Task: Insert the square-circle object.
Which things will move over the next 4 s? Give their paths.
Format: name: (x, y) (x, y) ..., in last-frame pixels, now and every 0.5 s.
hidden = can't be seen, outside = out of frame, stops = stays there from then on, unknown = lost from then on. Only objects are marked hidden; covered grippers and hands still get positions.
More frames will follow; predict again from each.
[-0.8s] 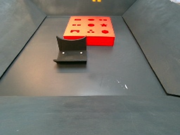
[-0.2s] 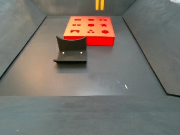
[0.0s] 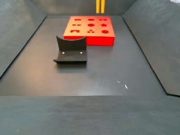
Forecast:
yellow square-circle peg: (101, 5) (101, 5) (102, 6) (103, 7) (104, 7) (104, 7) (104, 8) (104, 9) (103, 10)

